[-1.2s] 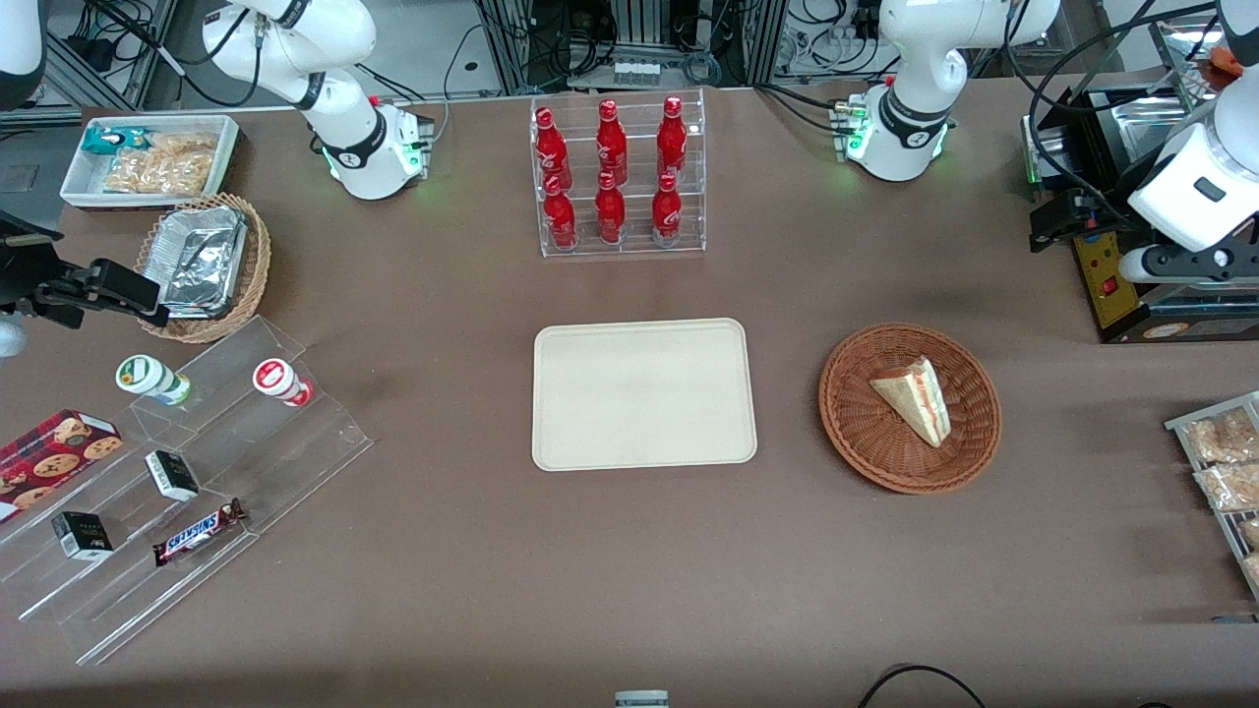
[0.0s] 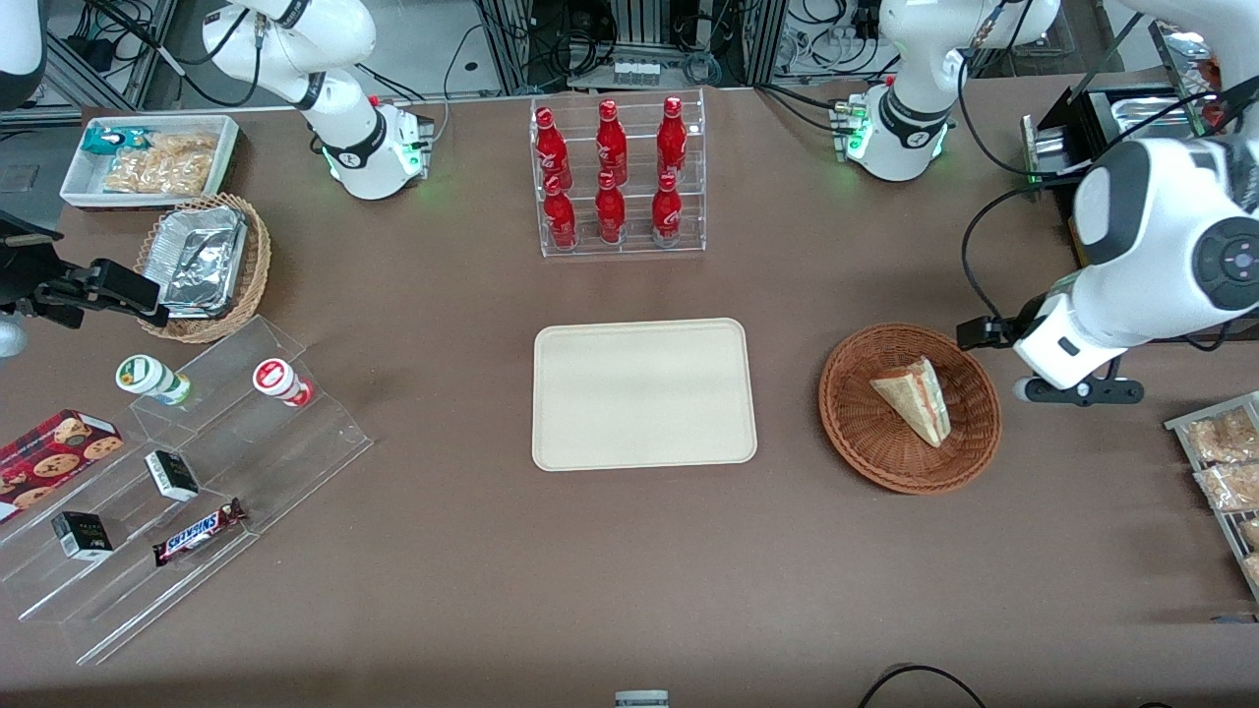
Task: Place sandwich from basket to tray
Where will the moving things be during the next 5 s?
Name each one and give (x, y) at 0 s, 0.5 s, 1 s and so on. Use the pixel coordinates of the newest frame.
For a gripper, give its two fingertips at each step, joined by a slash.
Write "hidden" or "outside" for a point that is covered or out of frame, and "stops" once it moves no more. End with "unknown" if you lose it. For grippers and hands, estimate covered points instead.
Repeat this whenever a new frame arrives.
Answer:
wrapped triangular sandwich: (913, 399) (913, 399) (913, 399) (913, 399) (913, 399) (885, 406) (827, 418) (719, 410) (684, 399) (651, 387) (651, 387)
gripper: (965, 344)/(1030, 344) (928, 379)/(982, 366) (911, 388)/(950, 355) (904, 395)/(941, 361) (898, 398)/(918, 377) (907, 390)/(917, 384) (824, 390)/(833, 389) (714, 387)/(723, 385) (657, 367)/(665, 365) (649, 367)/(659, 364) (623, 378)/(669, 366)

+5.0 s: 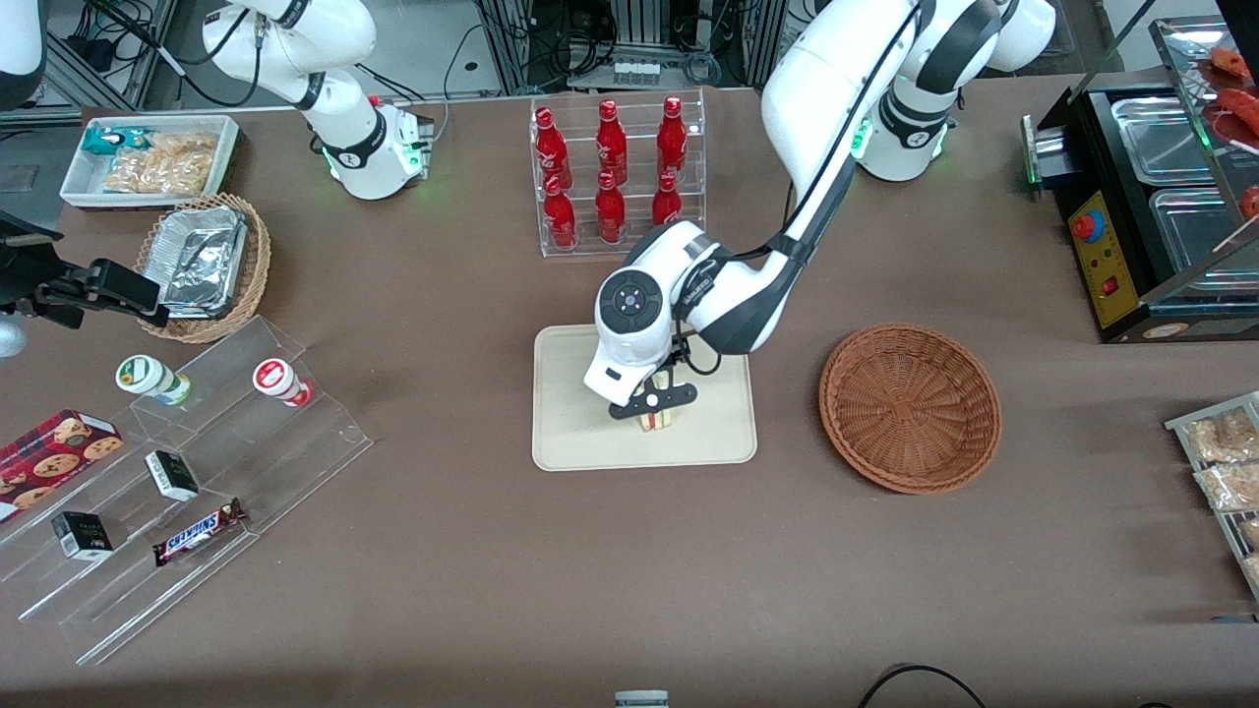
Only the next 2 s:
gripper: (624, 377)/(668, 366) (667, 385)/(722, 365) (781, 392)/(840, 375) (900, 335)/(966, 328) (1018, 291)/(1090, 290)

